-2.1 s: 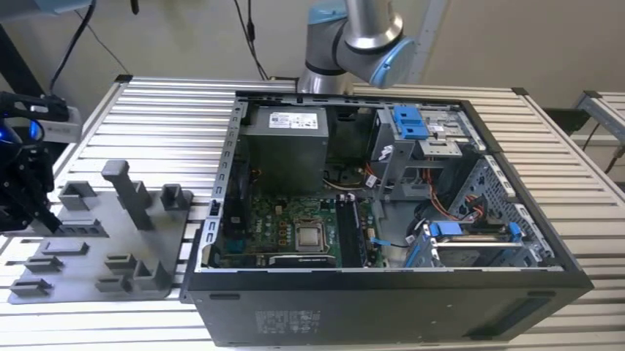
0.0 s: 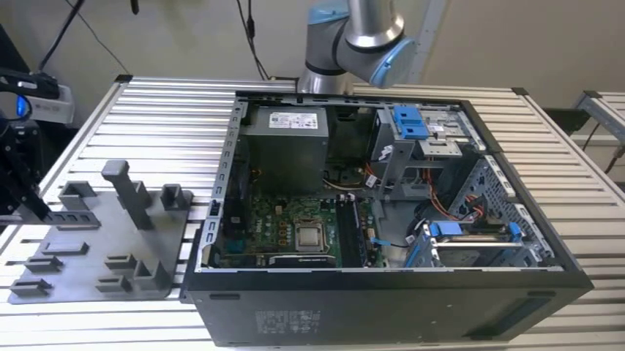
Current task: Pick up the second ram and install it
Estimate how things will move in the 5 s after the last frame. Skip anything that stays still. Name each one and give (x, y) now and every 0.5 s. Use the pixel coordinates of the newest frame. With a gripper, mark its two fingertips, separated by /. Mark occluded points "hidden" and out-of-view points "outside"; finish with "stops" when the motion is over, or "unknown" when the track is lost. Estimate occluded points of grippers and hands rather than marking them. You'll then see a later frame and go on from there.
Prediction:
RAM stick: (45, 218) (41, 216) (39, 214) (36, 213) (31, 208) (27, 204) (23, 198) (18, 193) (13, 187) (7, 180) (3, 174)
gripper: (37, 221)/(36, 223) (35, 219)/(34, 221) (34, 217)/(32, 220) (31, 215)/(29, 217) (28, 211)/(26, 214) (23, 206)/(21, 209) (18, 201)/(16, 203) (12, 195)/(10, 197) (6, 189)/(4, 191) outside outside

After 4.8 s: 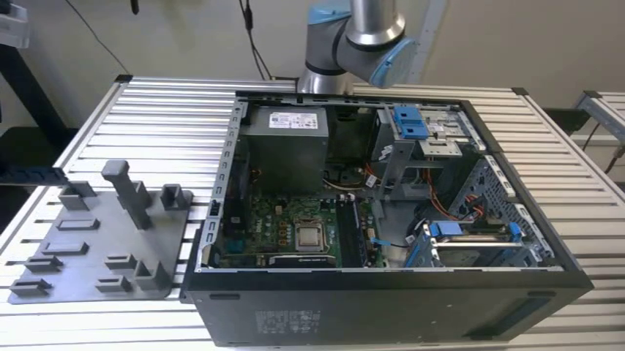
RAM stick: (4, 176) (1, 170) (0, 163) (0, 157) (0, 150) (0, 150) (0, 150) (0, 150) (1, 150) (3, 150) (8, 150)

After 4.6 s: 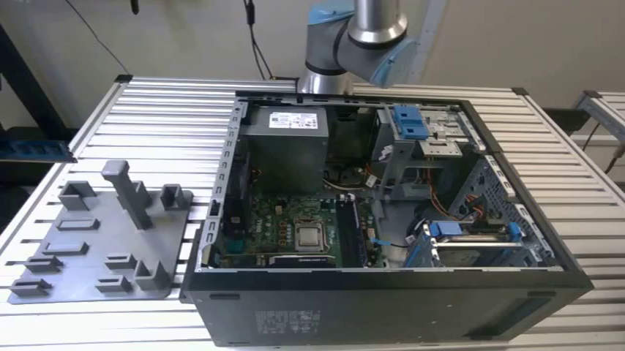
RAM stick: (4, 150) (9, 150) (14, 150) (19, 150) (24, 150) (30, 150) (36, 150) (40, 150) (43, 150) (47, 150) (53, 150)
gripper: outside (1, 151)/outside (7, 151)/(4, 154) (13, 151)/(10, 154) (18, 151)/(16, 154) (25, 151)/(23, 154) (33, 151)/(31, 154) (38, 151)/(35, 153) (40, 151)/(38, 153) (43, 151)/(41, 153) (48, 151)/(46, 153)

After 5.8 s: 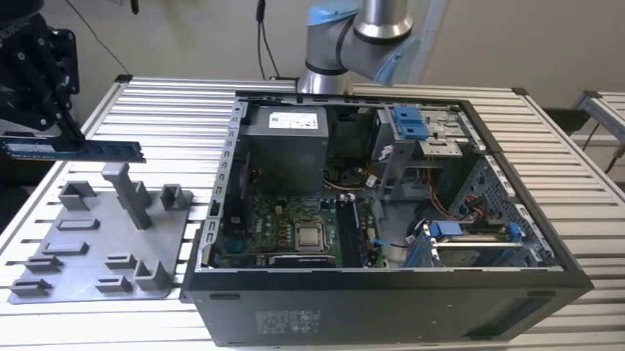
RAM stick: (71, 150) (77, 150) (82, 150) (86, 150) (97, 150) (109, 150) (120, 150) (130, 150) (144, 150) (155, 150) (167, 150)
gripper: (70, 150)/(68, 153) (76, 150)/(74, 153) (79, 150)/(78, 153) (84, 150)/(83, 153) (97, 150)/(95, 153) (109, 150)/(108, 152) (121, 150)/(120, 152) (132, 150)/(131, 152) (144, 149)/(143, 152) (156, 149)/(155, 152) (168, 149)/(167, 152)

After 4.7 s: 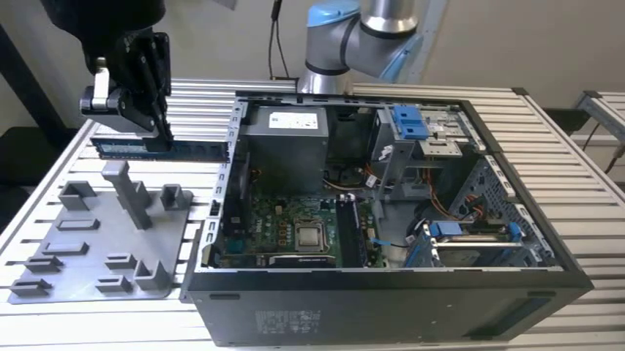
RAM stick: (160, 150) (171, 150) (183, 151) (194, 151) (205, 151) (218, 151) (231, 151) (244, 151) (256, 151) (270, 151) (285, 151)
gripper: (161, 149)/(160, 152) (172, 149)/(171, 152) (184, 149)/(183, 151) (196, 149)/(195, 151) (207, 149)/(206, 151) (217, 149)/(217, 151) (230, 148)/(230, 151) (243, 148)/(243, 151) (257, 148)/(257, 151) (272, 148)/(272, 151) (287, 148)/(287, 151)

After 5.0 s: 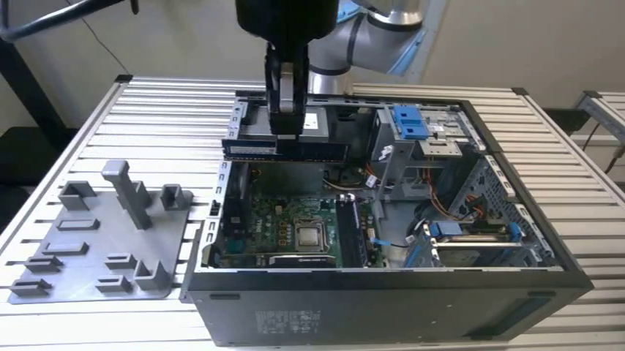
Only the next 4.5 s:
RAM stick: (285, 151) (300, 152) (315, 152) (329, 152) (343, 152) (357, 152) (371, 153) (382, 153) (387, 153) (388, 153)
gripper: (287, 148)/(287, 151) (302, 148)/(302, 151) (316, 148)/(317, 151) (331, 148)/(331, 151) (344, 148)/(345, 151) (358, 148)/(359, 151) (372, 148)/(373, 151) (384, 148)/(385, 151) stops

